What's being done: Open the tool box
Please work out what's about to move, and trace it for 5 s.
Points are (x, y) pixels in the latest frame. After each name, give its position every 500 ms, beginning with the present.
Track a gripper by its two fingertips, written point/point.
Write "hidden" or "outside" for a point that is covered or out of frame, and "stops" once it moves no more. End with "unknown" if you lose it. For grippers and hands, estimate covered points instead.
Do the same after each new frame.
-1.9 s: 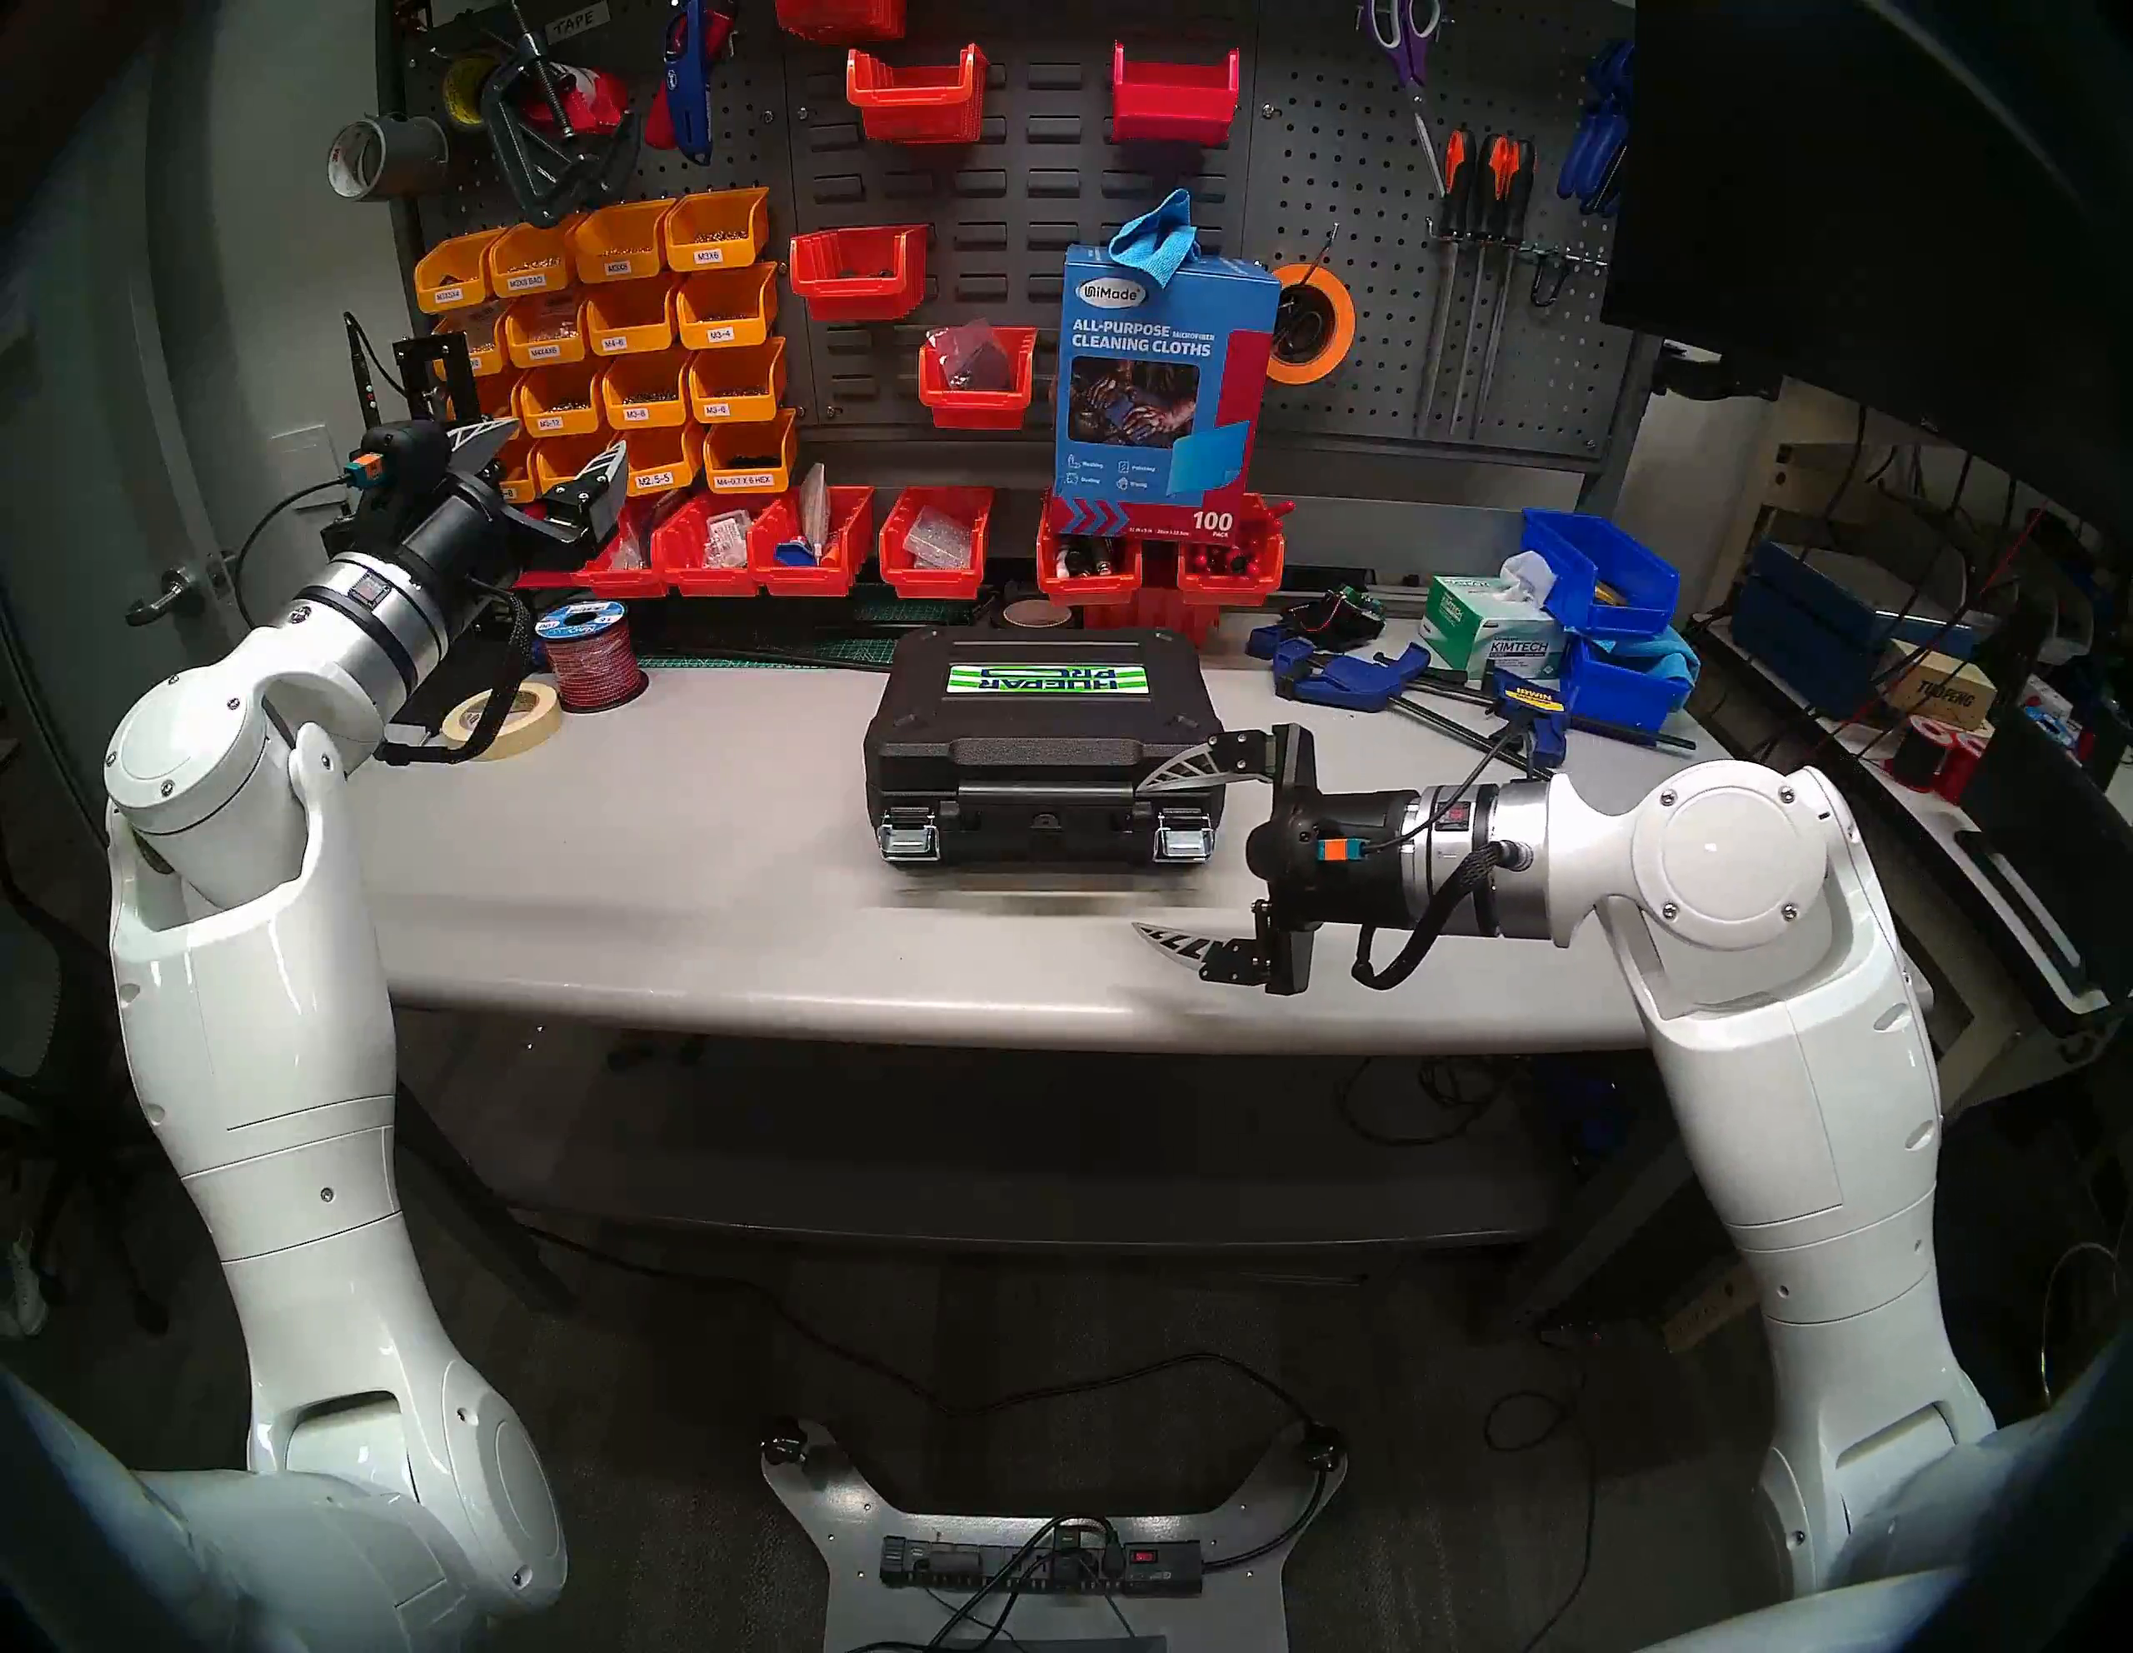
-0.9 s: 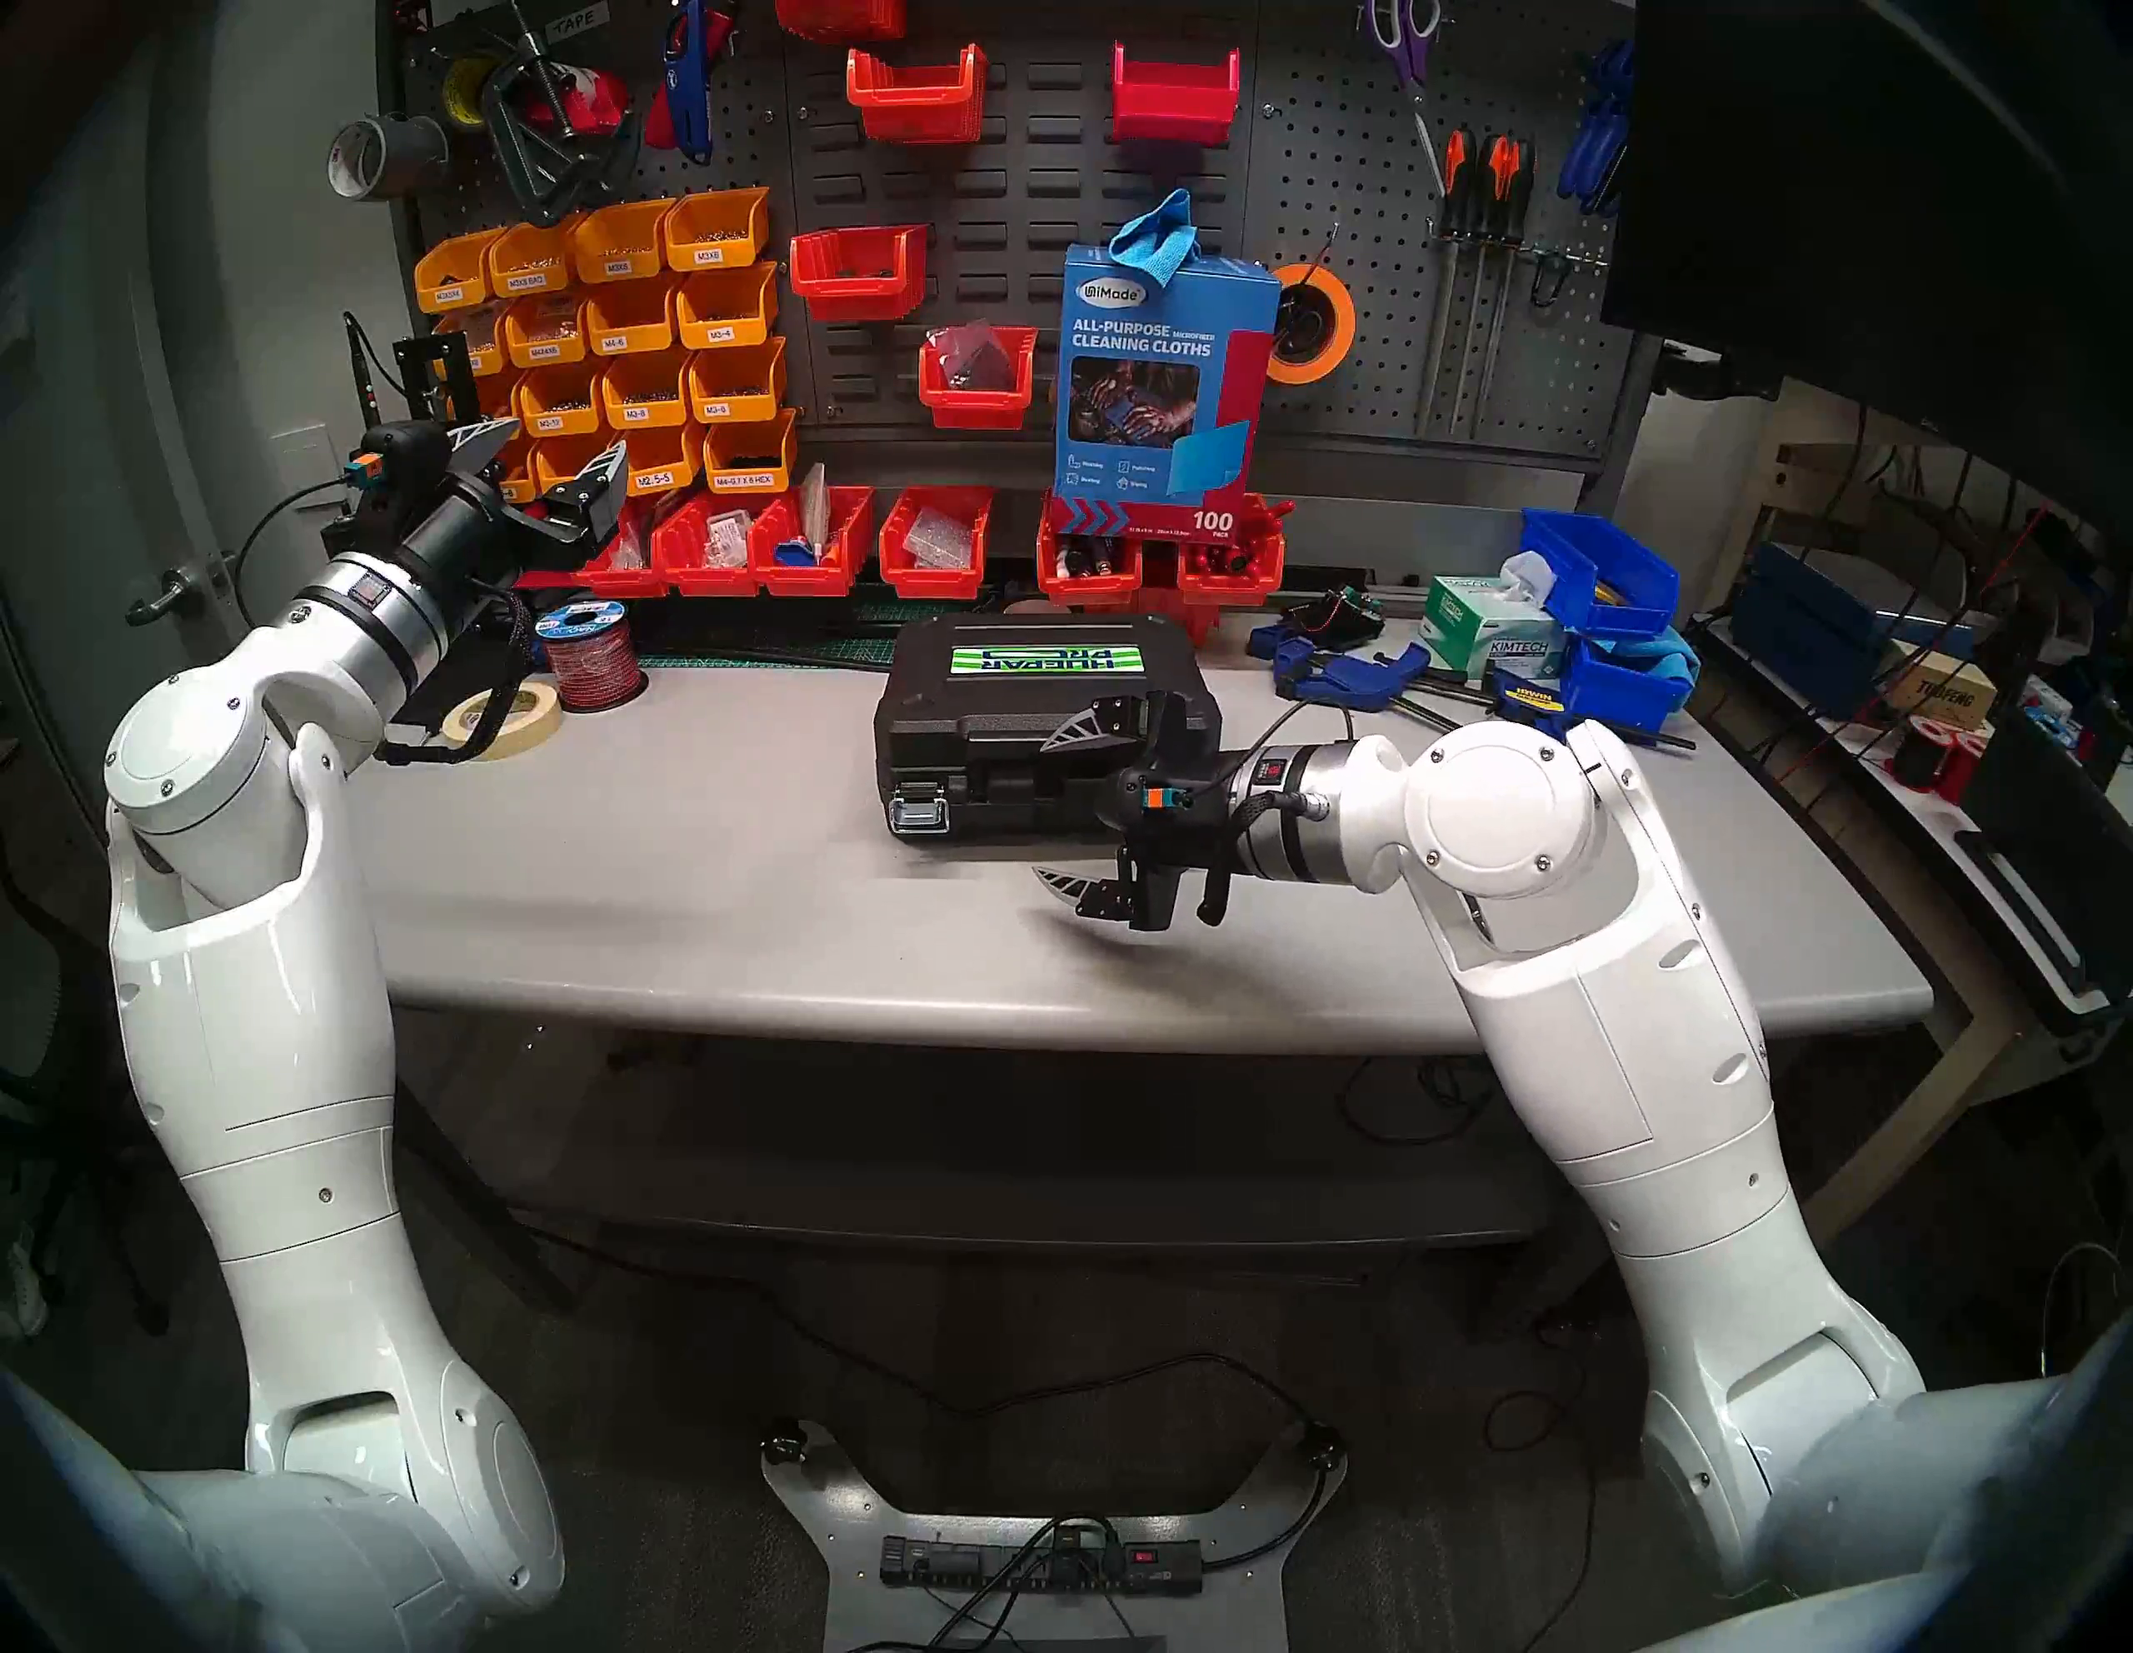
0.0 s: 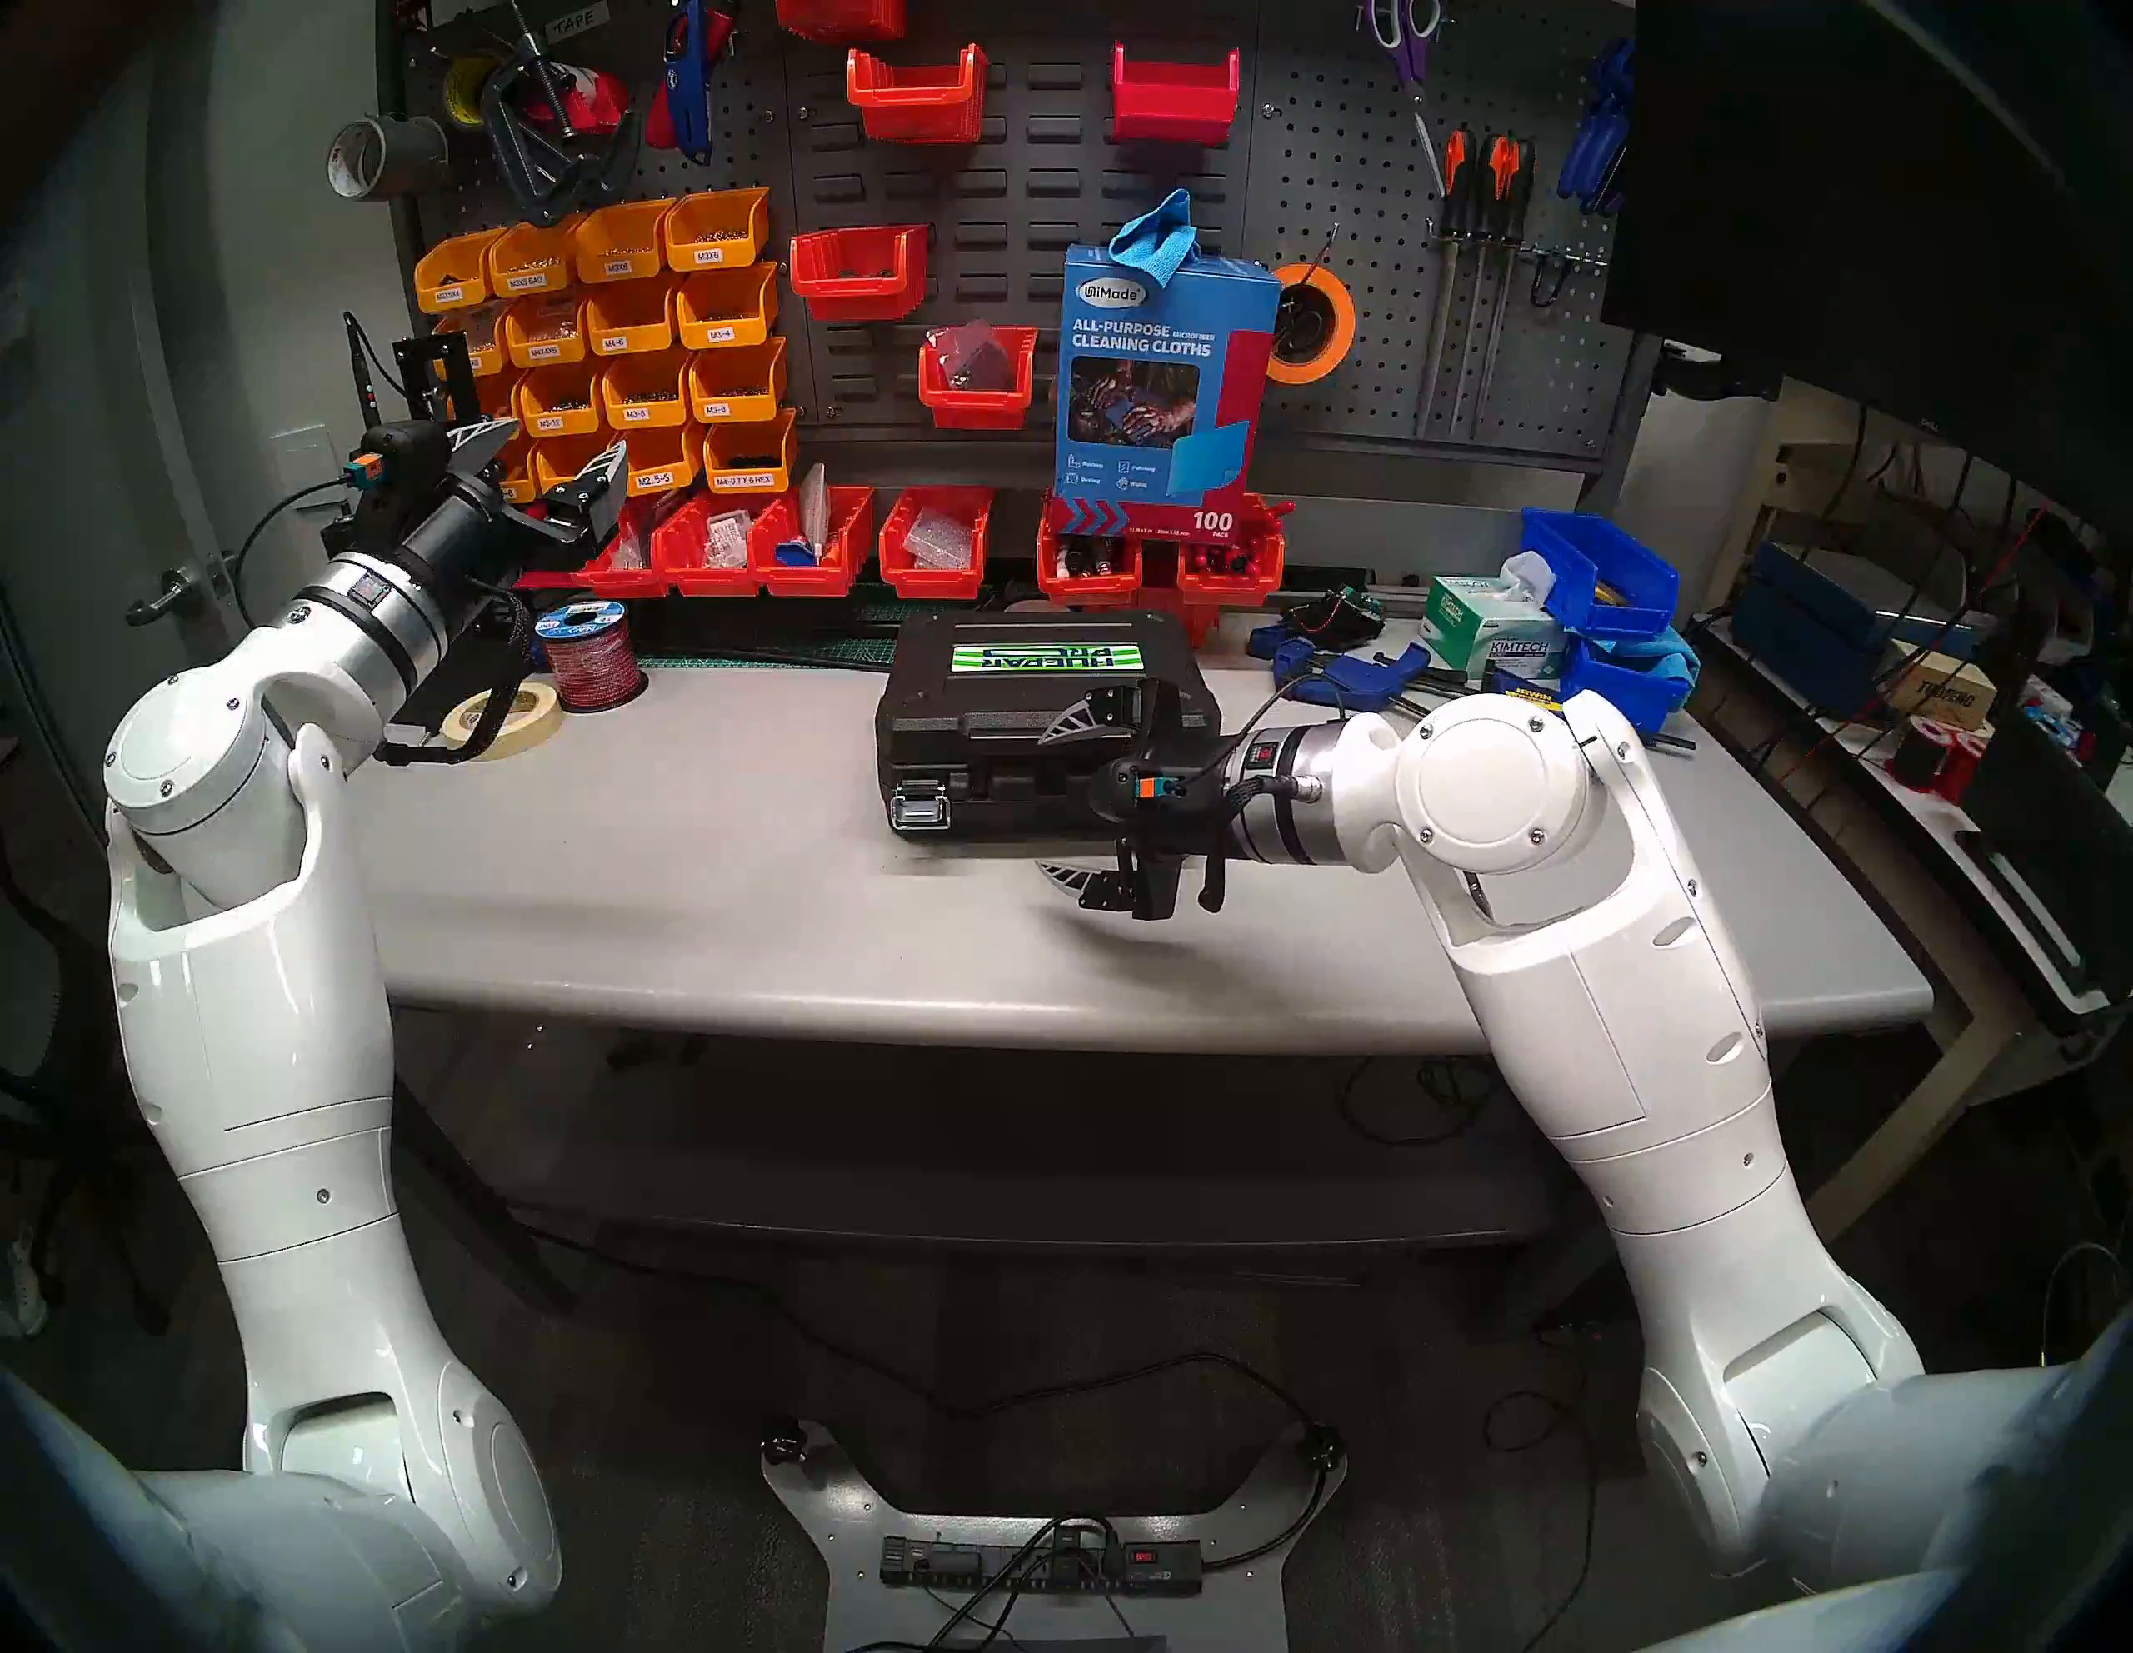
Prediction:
robot's right gripper: (1064, 743)/(1060, 864) (1062, 777)/(1060, 896) (1063, 735)/(1060, 850) (1054, 687)/(1052, 805) (1049, 706)/(1050, 817) (1057, 703)/(1058, 813) (1081, 747)/(1084, 853) (1076, 752)/(1073, 839) (1082, 791)/(1082, 800) (1108, 704)/(1109, 715) (1153, 528)/(1153, 538)

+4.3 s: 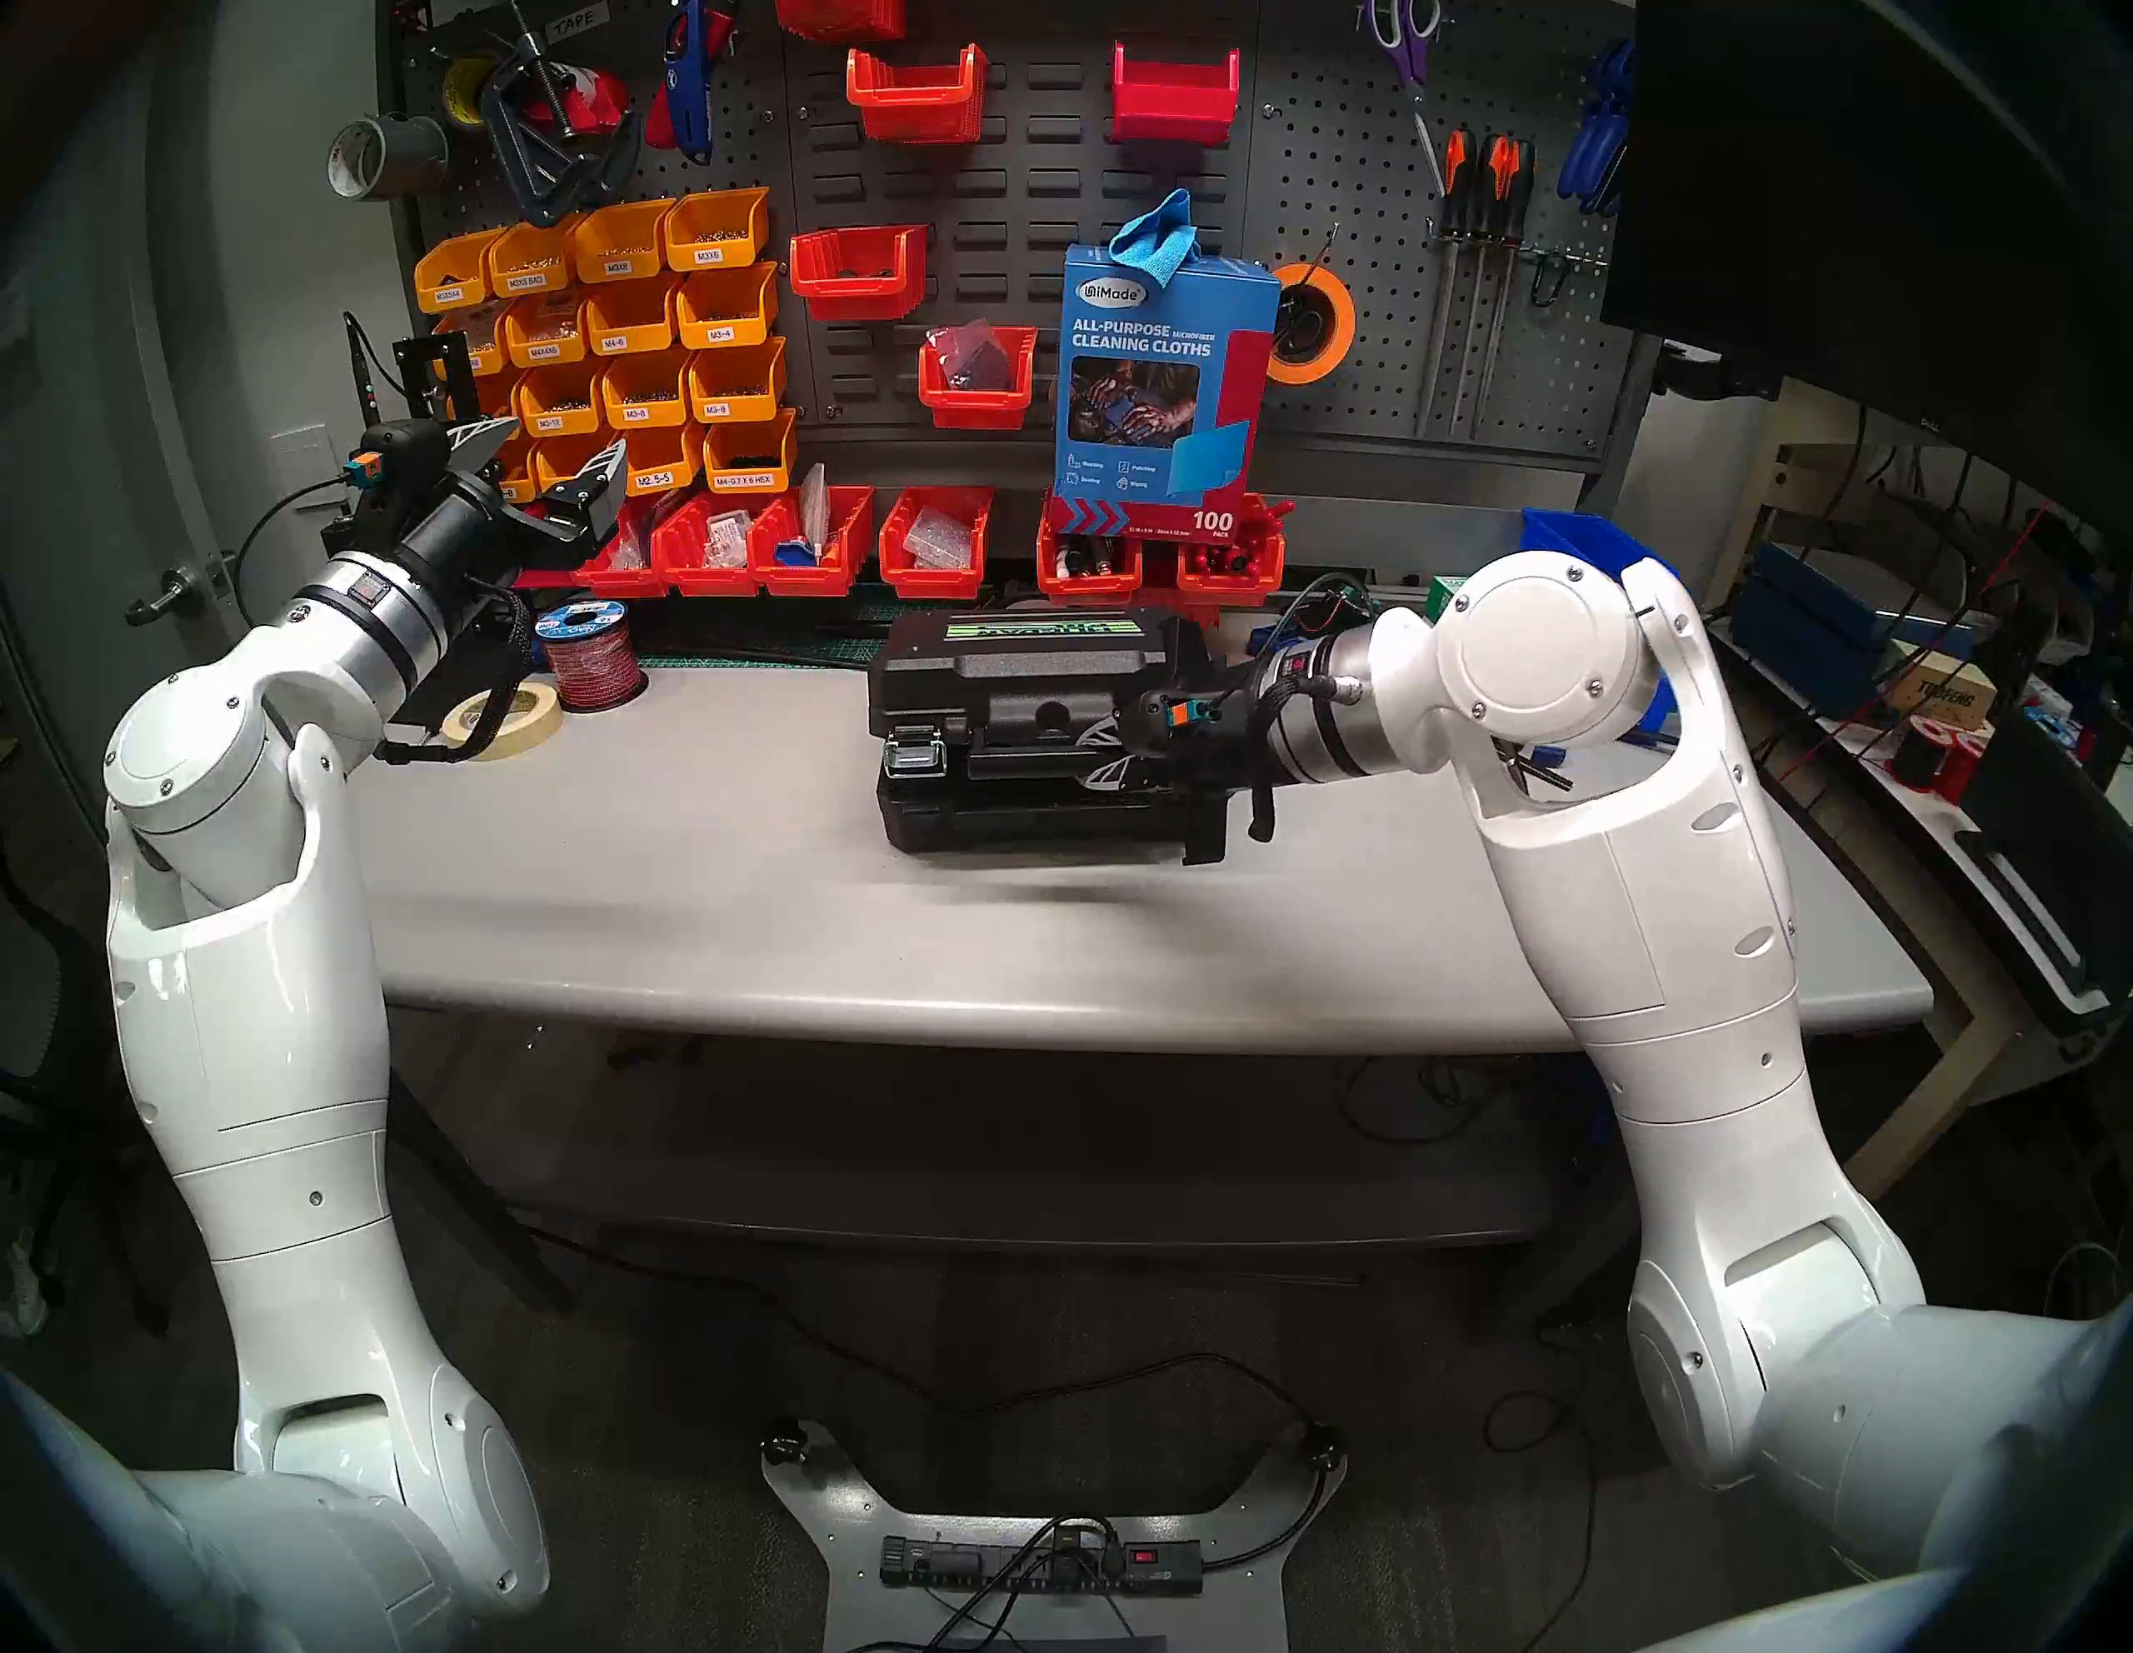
black plastic tool box: (1046, 730) (1063, 726) (1081, 710) (1101, 679) (1119, 652) (1134, 648) (1190, 653) (1241, 719) (1285, 770) (1306, 771) (1305, 762)
robot's right gripper: (1097, 753)/(1098, 763) (1139, 586)/(1139, 598) (1163, 503)/(1162, 512) (1175, 522)/(1174, 529) (1172, 440)/(1170, 447) (1187, 383)/(1185, 389) (1300, 370)/(1296, 374) (1437, 491)/(1433, 493) (1523, 579)/(1520, 581) (1587, 651)/(1583, 652) (1531, 675)/(1528, 675)

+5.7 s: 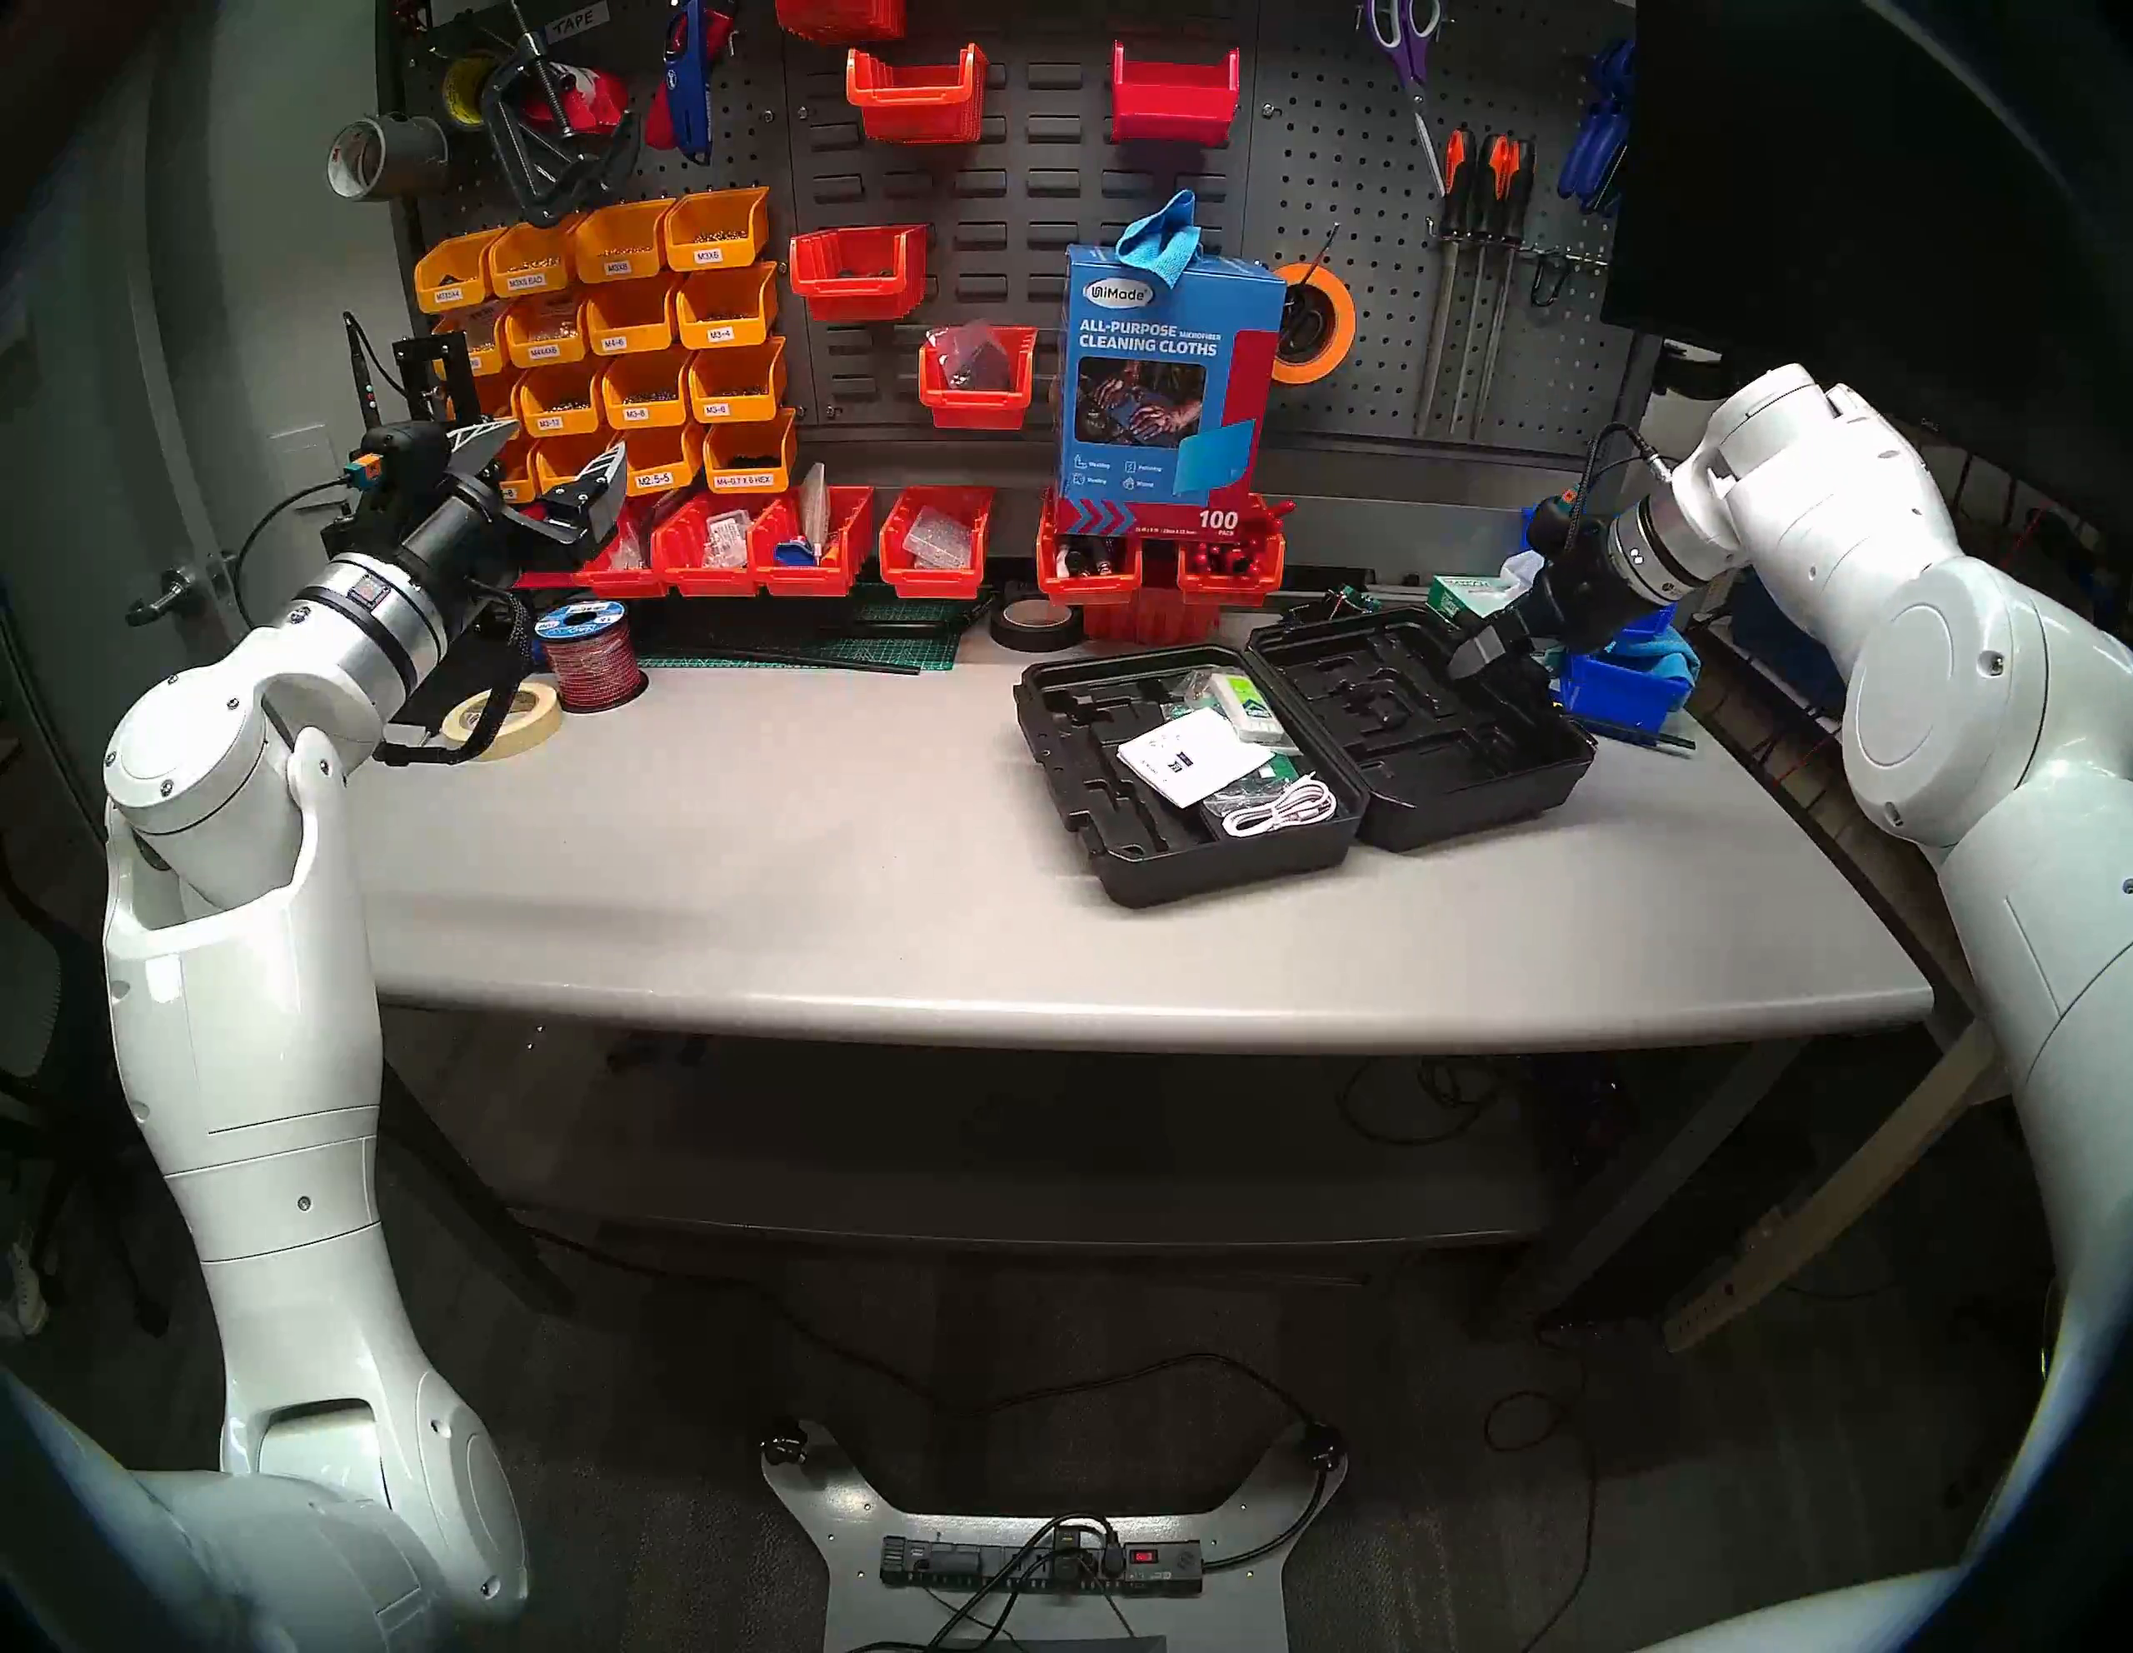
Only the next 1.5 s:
robot's right gripper: (1514, 634)/(1498, 638) (1573, 530)/(1528, 558) (1654, 327)/(1617, 363) (1718, 208)/(1696, 242)

